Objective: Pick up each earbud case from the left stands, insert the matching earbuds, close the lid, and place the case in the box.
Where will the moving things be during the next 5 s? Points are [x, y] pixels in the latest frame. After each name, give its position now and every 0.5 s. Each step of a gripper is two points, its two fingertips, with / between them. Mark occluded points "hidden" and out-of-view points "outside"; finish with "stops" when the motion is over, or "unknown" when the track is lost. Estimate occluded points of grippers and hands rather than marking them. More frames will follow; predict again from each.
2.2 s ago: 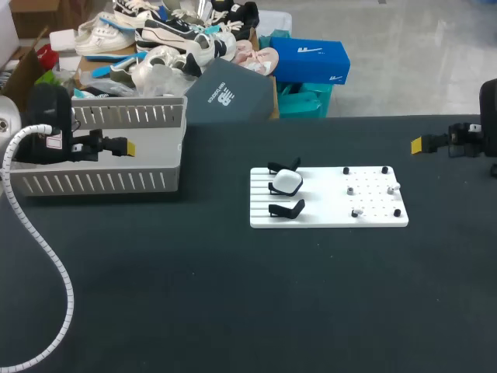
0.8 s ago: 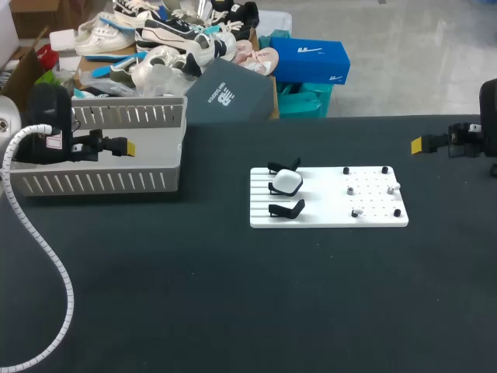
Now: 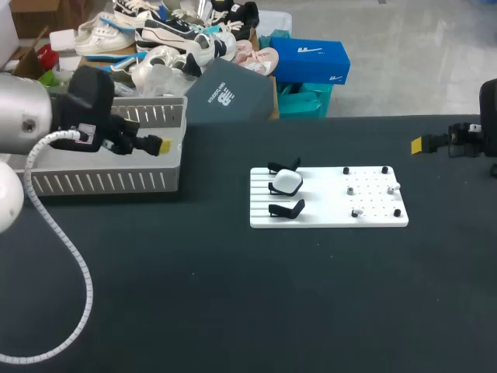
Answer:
robot's left gripper: [137, 129]/[168, 146] [175, 136]/[191, 169] [214, 144]/[219, 182] [247, 150]/[250, 188] [261, 160]/[264, 194] [263, 159]/[266, 193] [267, 166]/[269, 198] [272, 163]/[276, 193] [279, 170]/[282, 199] [282, 172]/[285, 199] [283, 174]/[286, 197]

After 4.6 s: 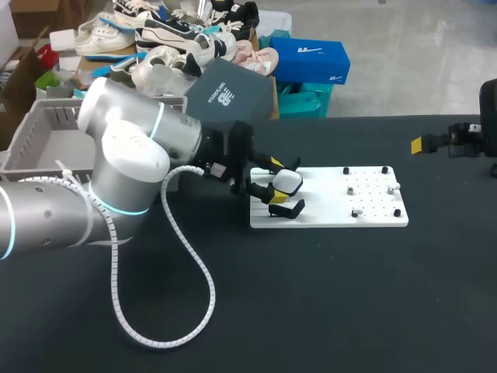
white earbud case: [287, 182] [287, 182] [287, 182] [288, 181] [288, 180] [287, 169] [290, 157] [300, 151] [312, 148] [320, 148] [322, 152]
robot's left gripper: [282, 172]/[286, 199] [283, 174]/[286, 195] [285, 178]/[287, 193] [285, 180]/[287, 192] [286, 183]/[287, 191] [283, 173]/[284, 181] [288, 156]/[289, 164] [300, 151]/[303, 159] [313, 143]/[317, 151] [318, 149]/[321, 158] [322, 153]/[324, 162]
robot's right gripper: [415, 149]/[449, 152] [415, 149]/[449, 152] [415, 149]/[449, 152] [415, 149]/[449, 152] [415, 149]/[449, 152] [415, 149]/[449, 152] [395, 150]/[428, 148] [350, 150]/[380, 145] [335, 157]/[363, 152] stops

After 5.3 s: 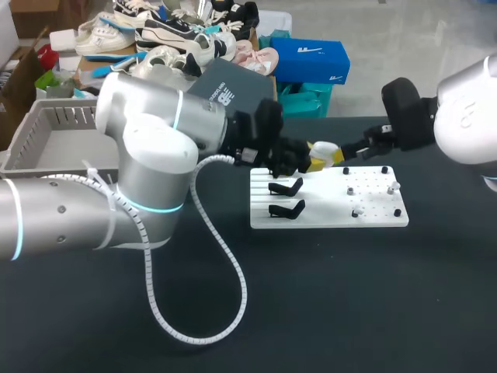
robot's left gripper: [321, 157]/[323, 166] [322, 168]/[324, 177] [320, 155]/[321, 165] [328, 150]/[330, 161] stops
robot's right gripper: [336, 159]/[363, 155] [339, 158]/[366, 154] [352, 162]/[381, 157] [372, 168]/[402, 162] [382, 173]/[414, 167] [382, 176]/[413, 165] [394, 185]/[424, 169] [397, 198]/[425, 175] [391, 207]/[424, 186] [391, 202]/[425, 180] [395, 193]/[418, 179]

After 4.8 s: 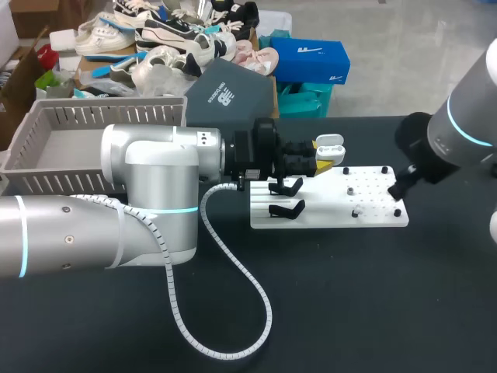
robot's right gripper: [396, 196]/[423, 178] [392, 191]/[412, 178] [391, 191]/[406, 182] [392, 190]/[404, 183] [392, 190]/[403, 183] [393, 191]/[403, 185] [395, 191]/[401, 187] [395, 189]/[401, 186] [391, 186]/[397, 183] [393, 188]/[399, 184] [399, 193]/[407, 192]

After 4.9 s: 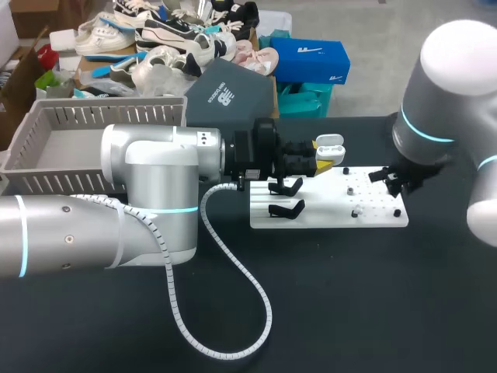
white earbud: hidden [401, 180] [386, 159] [367, 147] hidden hidden hidden hidden hidden hidden hidden
robot's right gripper: [397, 193]/[405, 191] [400, 184]/[408, 185] [383, 161]/[392, 163] [366, 149]/[374, 151] [350, 146]/[357, 149] [343, 143]/[350, 146] [340, 141]/[347, 144] [335, 146]/[343, 149] stops

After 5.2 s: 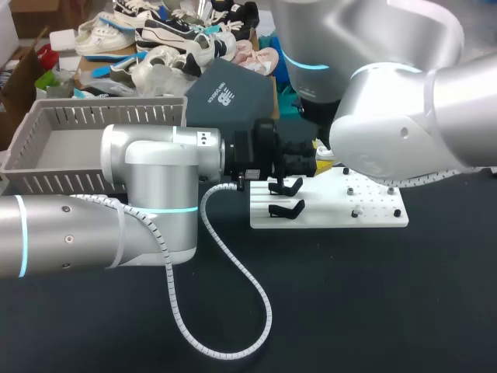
robot's right gripper: [336, 148]/[343, 151] [334, 151]/[343, 154] [328, 149]/[349, 157] [337, 185]/[359, 187] [350, 206]/[371, 210] [352, 209]/[371, 215] [353, 215]/[372, 222] [350, 211]/[368, 219] [350, 210]/[366, 217] [352, 211]/[366, 218] [355, 212]/[365, 217]

